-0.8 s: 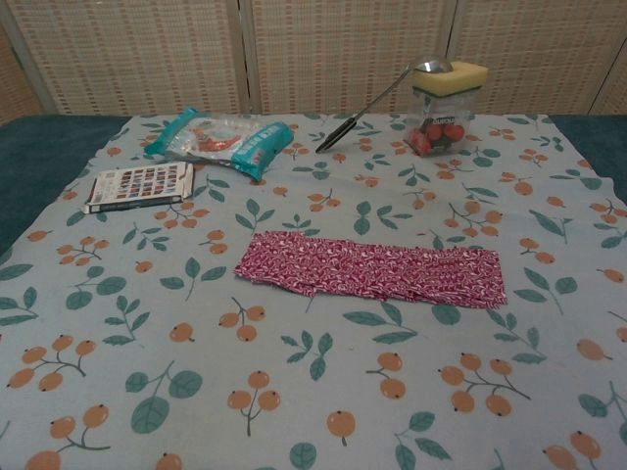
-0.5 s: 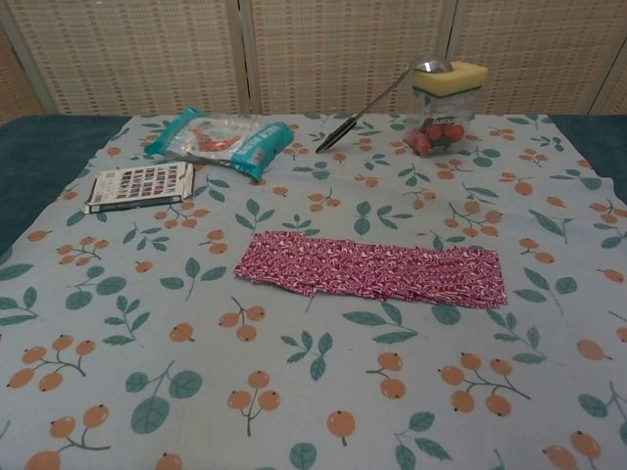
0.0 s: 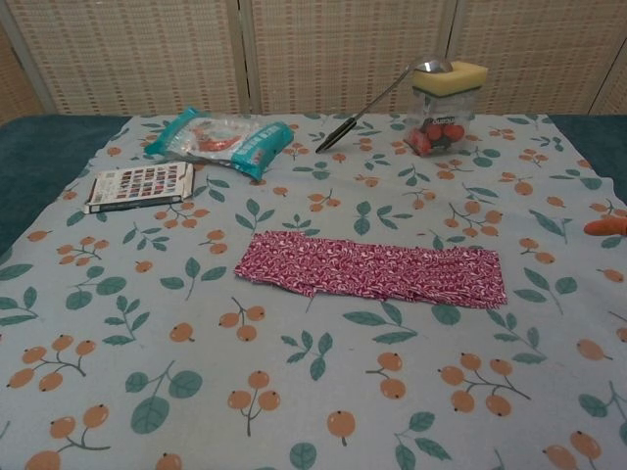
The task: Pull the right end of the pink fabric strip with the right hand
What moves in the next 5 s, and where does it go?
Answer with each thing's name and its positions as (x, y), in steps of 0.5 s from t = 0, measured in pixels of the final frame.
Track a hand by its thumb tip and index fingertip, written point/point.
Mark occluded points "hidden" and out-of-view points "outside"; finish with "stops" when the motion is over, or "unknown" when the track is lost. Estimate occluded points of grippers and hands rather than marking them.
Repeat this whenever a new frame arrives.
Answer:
pink patterned fabric piece: (477, 276) (477, 276) (477, 276) (491, 278) (525, 293) (598, 347) (621, 364) stops
pink patterned fabric piece: (473, 280) (473, 280) (473, 280) (473, 280) (473, 280) (473, 280) (473, 280) (473, 279) (473, 276) (506, 254) (550, 245)
right robot hand: (625, 262)/(585, 229) (588, 291)/(514, 253) (569, 304)/(489, 268) (583, 311)/(501, 276) (617, 331)/(533, 293) (625, 359)/(596, 332) (603, 316)/(542, 293) (572, 296)/(497, 274) (547, 292)/(475, 273) (574, 274)/(504, 253) (619, 264)/(552, 243)

